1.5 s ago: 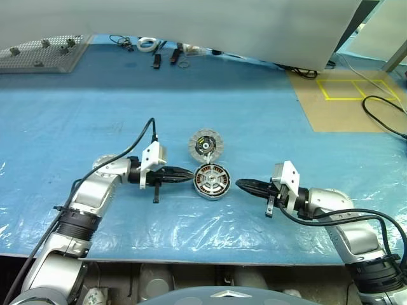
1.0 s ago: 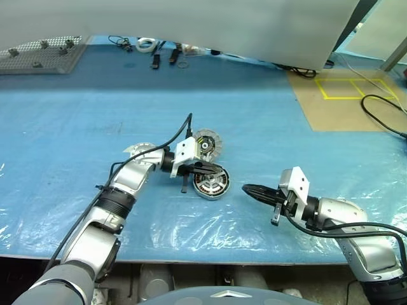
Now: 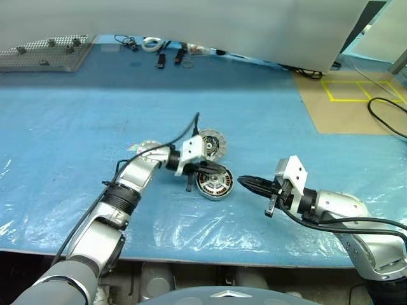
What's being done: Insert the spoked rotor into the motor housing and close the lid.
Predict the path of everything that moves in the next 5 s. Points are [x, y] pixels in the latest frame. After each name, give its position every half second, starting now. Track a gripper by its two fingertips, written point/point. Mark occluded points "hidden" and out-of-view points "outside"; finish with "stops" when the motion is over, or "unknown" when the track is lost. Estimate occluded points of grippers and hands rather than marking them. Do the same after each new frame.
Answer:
round metal motor housing: [215, 182] [214, 182] [212, 182] [211, 182] [213, 185] [215, 189] stops
round silver motor lid: [210, 145] [212, 145] [214, 145] [217, 146] [222, 149] [226, 153] [229, 156] [229, 158] [228, 165] [223, 180] [220, 188]
silver spoked rotor: [215, 180] [214, 180] [212, 180] [211, 180] [213, 184] [215, 187] [216, 189] [217, 189] [216, 189] [216, 189] hidden
left gripper: [226, 169]/[225, 172] [217, 157]/[216, 159] [208, 145]/[208, 147] [200, 136]/[200, 138] [211, 138]/[211, 140] [222, 140]/[222, 142] [230, 141]/[230, 144] [237, 144]/[236, 146] [244, 157]/[243, 159] [230, 174]/[228, 177] [225, 191]/[223, 193]
right gripper: [238, 178]/[237, 180] [233, 178]/[233, 180] [229, 179]/[228, 181] [225, 180]/[224, 182] [225, 185]/[224, 187] [226, 190]/[225, 192] [226, 191]/[226, 194] [226, 190]/[225, 192] [228, 189]/[227, 191] [233, 192]/[232, 194] [245, 196]/[244, 198]

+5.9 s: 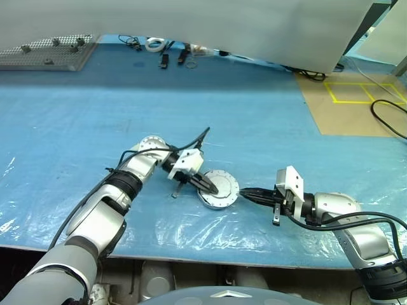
round metal motor housing: [216, 191] [215, 191] [213, 191] [211, 191] [212, 191] [211, 191] [210, 193] [209, 194] stops
round silver motor lid: [219, 188] [218, 189] [216, 188] [215, 188] [215, 188] [214, 188] [213, 190] [211, 191] stops
left gripper: [218, 191]/[216, 194] [201, 170]/[199, 172] [187, 178]/[186, 180] [184, 185]/[184, 186] [184, 186]/[184, 187] [183, 187]/[182, 189] [179, 191]/[179, 193] [177, 198]/[176, 200] [176, 200]/[176, 202] stops
right gripper: [239, 191]/[238, 193] [237, 187]/[236, 188] [232, 175]/[230, 185] [223, 172]/[221, 196] [214, 172]/[213, 201] [212, 173]/[211, 197] [211, 177]/[211, 189] [210, 180]/[210, 182] [209, 176]/[209, 190] [209, 172]/[208, 198] [207, 171]/[207, 201]

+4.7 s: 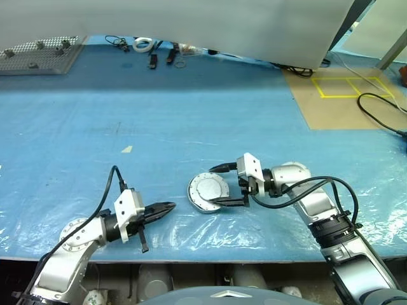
round silver motor lid: [209, 191] [208, 189] [206, 186] [205, 184] stops
right gripper: [209, 170]/[208, 201] [206, 171]/[206, 200] [205, 171]/[205, 197] [203, 171]/[202, 195] [200, 170]/[200, 194] [202, 170]/[201, 194] [203, 170]/[203, 194] [202, 170]/[202, 194] stops

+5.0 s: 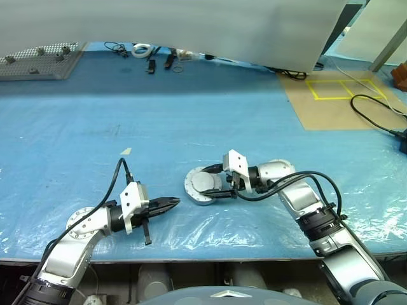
left gripper: [180, 199]/[180, 201] [183, 184]/[183, 187] [199, 179]/[198, 181] [194, 185]/[194, 187] [197, 184]/[197, 186] [198, 184]/[198, 186] [198, 184]/[198, 186] [198, 184]/[198, 186] [195, 183]/[195, 185] stops
right gripper: [200, 170]/[200, 193] [200, 172]/[200, 194] [202, 172]/[202, 194] [203, 172]/[203, 194] [206, 170]/[204, 194] [211, 165]/[205, 191] [219, 154]/[212, 177] [231, 186]/[230, 186] [223, 192]/[219, 188] [219, 187]/[214, 181] [221, 185]/[217, 180]

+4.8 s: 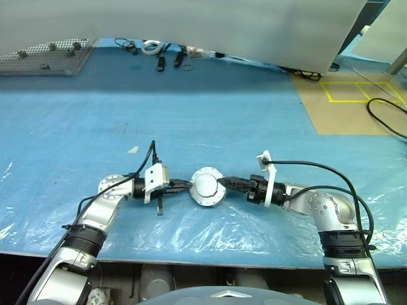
round metal motor housing: [208, 187] [208, 187] [208, 184] [207, 177] [204, 151] [200, 135] [198, 132] stops
round silver motor lid: [207, 186] [208, 186] [207, 182] [206, 175] [203, 148] [200, 132] [197, 129] [194, 130] [194, 132] stops
left gripper: [193, 184]/[193, 186] [195, 184]/[195, 186] [188, 176]/[188, 178] [177, 163]/[177, 165] [166, 148]/[168, 148] [162, 142]/[164, 140] [170, 138]/[172, 133] [185, 130]/[188, 123] [195, 130]/[198, 124] stops
right gripper: [221, 185]/[217, 180] [222, 185]/[217, 180] [222, 180]/[217, 175] [221, 172]/[217, 168] [219, 147]/[216, 142] [217, 133]/[214, 128] [214, 130]/[211, 124] [211, 130]/[207, 124] [211, 133]/[208, 126] stops

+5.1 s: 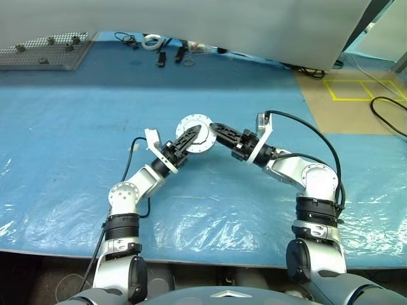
round metal motor housing: [196, 135] [194, 133] [147, 116] [123, 126] [105, 135] [88, 139] [82, 137] [82, 139] [78, 143] stops
round silver motor lid: [196, 133] [194, 131] [146, 112] [123, 124] [104, 132] [85, 136] [81, 133] [81, 134] [77, 139] stops
left gripper: [198, 131]/[201, 125] [196, 130]/[199, 123] [150, 112]/[151, 105] [129, 126]/[131, 119] [114, 139]/[117, 132] [91, 146]/[97, 139] [71, 144]/[85, 142] [94, 139]/[107, 152] [151, 148]/[156, 172] [167, 156]/[174, 179] [171, 153]/[180, 175]
right gripper: [212, 135]/[210, 125] [213, 135]/[211, 120] [212, 135]/[210, 125] [218, 137]/[216, 132] [221, 139]/[219, 138] [219, 143]/[218, 141] [218, 147]/[216, 146] [225, 149]/[222, 149] [231, 150]/[225, 162] [236, 161]/[229, 178] [233, 157]/[224, 173]

